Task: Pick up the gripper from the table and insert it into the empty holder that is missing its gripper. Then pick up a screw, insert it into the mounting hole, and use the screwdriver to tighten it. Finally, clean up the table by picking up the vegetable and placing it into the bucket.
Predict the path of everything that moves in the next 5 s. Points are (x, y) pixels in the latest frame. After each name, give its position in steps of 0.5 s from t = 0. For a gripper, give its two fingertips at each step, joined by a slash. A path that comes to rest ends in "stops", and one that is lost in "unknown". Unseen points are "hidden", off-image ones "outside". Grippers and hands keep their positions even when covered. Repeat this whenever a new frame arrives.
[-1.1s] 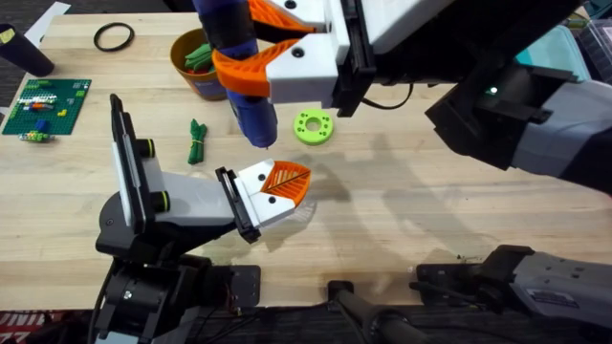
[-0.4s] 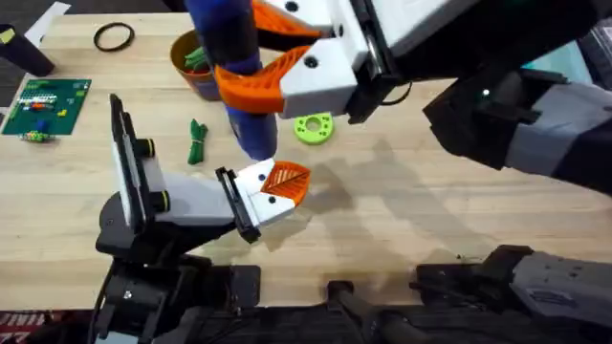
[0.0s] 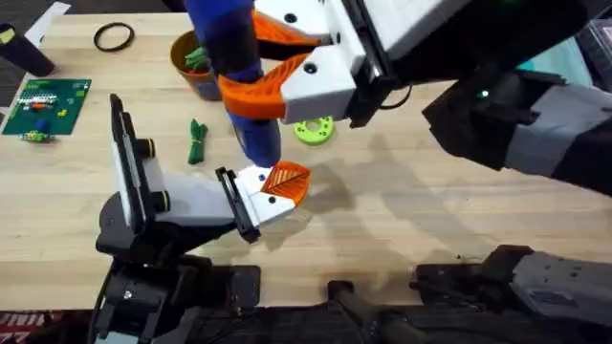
blue electric screwdriver: (237, 61) (233, 73) (229, 80) (224, 87) stops
right gripper: (220, 79)/(226, 24) (215, 91)/(219, 36) (212, 97)/(215, 43) (210, 102)/(212, 49) (208, 103)/(209, 52) (208, 103)/(210, 51) (210, 104)/(212, 50) stops

